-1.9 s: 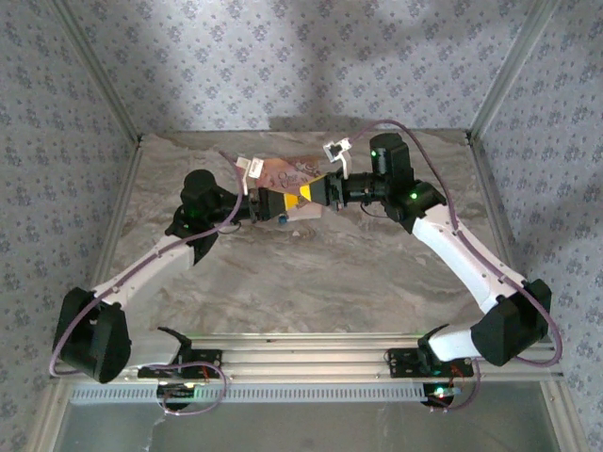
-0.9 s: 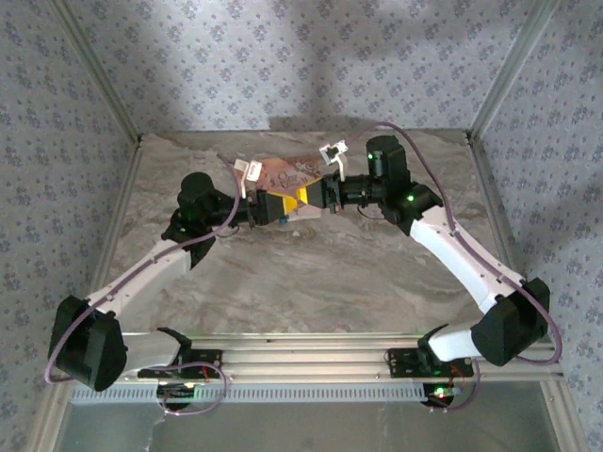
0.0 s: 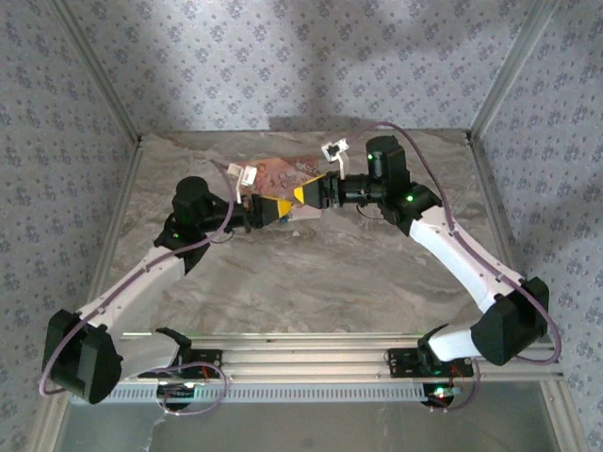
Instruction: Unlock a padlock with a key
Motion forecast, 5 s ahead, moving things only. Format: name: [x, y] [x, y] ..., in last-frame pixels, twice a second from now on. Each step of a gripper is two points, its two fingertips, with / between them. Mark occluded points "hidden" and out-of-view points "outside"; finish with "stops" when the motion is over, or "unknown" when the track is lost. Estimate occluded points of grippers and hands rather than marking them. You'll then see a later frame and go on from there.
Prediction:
pink illustrated box: [280, 188] [280, 188] [280, 188] [287, 191] [305, 197] [321, 210] [321, 210] [321, 210] [319, 208] stops
small blue padlock: [283, 218] [283, 218] [283, 218] [289, 221] [303, 227] [318, 241] hidden hidden hidden hidden hidden
small metal key: [293, 204] hidden hidden hidden hidden hidden [264, 251] [262, 256] [260, 261] [259, 265] [259, 269]
robot's left gripper: [289, 204]/[289, 204] [257, 224]/[257, 224] [222, 228]/[222, 228] [232, 196]/[233, 196] [260, 197]/[260, 197] [266, 214]/[266, 214] [257, 233]/[257, 233] [258, 260]/[258, 260] [256, 265]/[256, 265] [254, 268]/[255, 268] [255, 272]/[255, 272]
robot's right gripper: [295, 191]/[302, 186] [299, 199]/[314, 198] [309, 191]/[329, 192] [316, 189]/[331, 193] [333, 206]/[346, 209] [350, 208]/[368, 211] [323, 243]/[342, 244] [309, 239]/[327, 240] [308, 238]/[324, 240] [308, 237]/[311, 237] [306, 240]/[307, 240]

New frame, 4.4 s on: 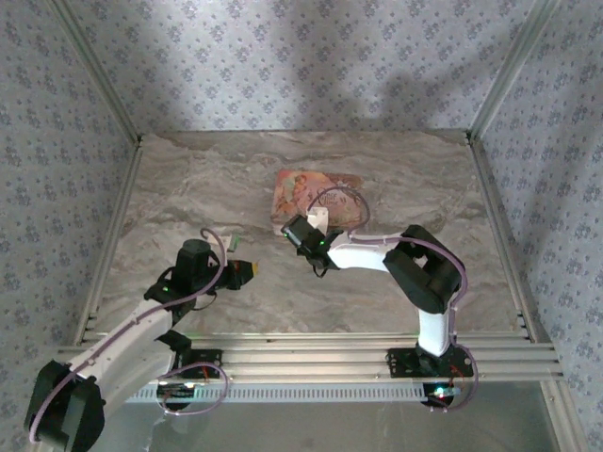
pink illustrated box: [316, 205] [316, 207] [325, 213] [336, 217] [337, 216] [335, 214] [333, 212] [333, 211] [332, 215] [330, 220] [330, 222]
small metal key: [259, 265] [259, 269] [263, 270] [266, 270] [265, 271] [265, 271] [265, 272] [269, 271] [282, 266] [299, 256] [315, 250]
robot's left gripper: [255, 267]/[255, 267] [255, 271]/[255, 271] [259, 273]/[259, 273] [261, 274]/[262, 274] [261, 275]/[262, 275] [261, 277]/[261, 277] [260, 277]/[261, 277] [261, 275]/[261, 275] [280, 271]/[280, 271] [294, 261]/[295, 261] [312, 251]/[313, 252]
robot's right gripper: [309, 237]/[313, 237] [306, 239]/[307, 239] [310, 245]/[310, 245] [329, 253]/[342, 250] [332, 251]/[349, 250] [325, 245]/[342, 245] [327, 242]/[336, 242] [326, 241]/[332, 241] stops

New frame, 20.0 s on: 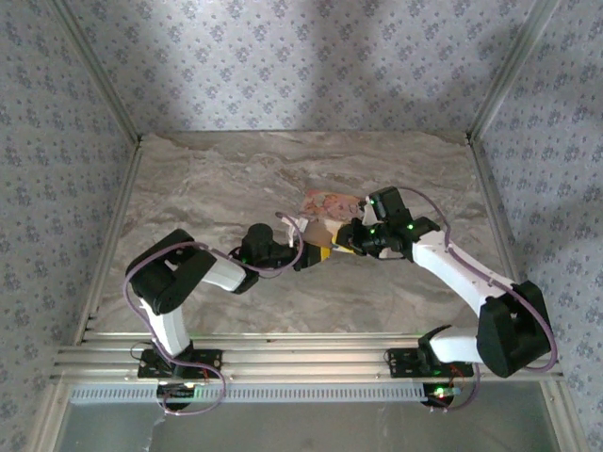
small blue padlock: [335, 246] [333, 249] [331, 253] [328, 258] [326, 268] [327, 270] hidden hidden hidden hidden hidden
small metal key: [332, 249] [330, 253] [329, 257] [327, 262] [324, 271] [326, 273] hidden hidden hidden hidden hidden
robot's left gripper: [330, 250]/[330, 250] [329, 255]/[329, 255] [336, 250]/[336, 250] [324, 268]/[324, 268] [324, 272]/[324, 272] [325, 275]/[325, 275] [328, 275]/[329, 276] [328, 275]/[329, 276] [328, 275]/[328, 276] [333, 279]/[333, 279] [331, 276]/[337, 281]
robot's right gripper: [334, 242]/[337, 244] [333, 247]/[336, 248] [337, 245]/[339, 246] [329, 264]/[330, 264] [329, 260]/[342, 266] [327, 266]/[341, 274] [325, 265]/[339, 273] [327, 264]/[339, 271] [327, 264]/[338, 271] [335, 268]/[335, 268] [335, 267]/[336, 268]

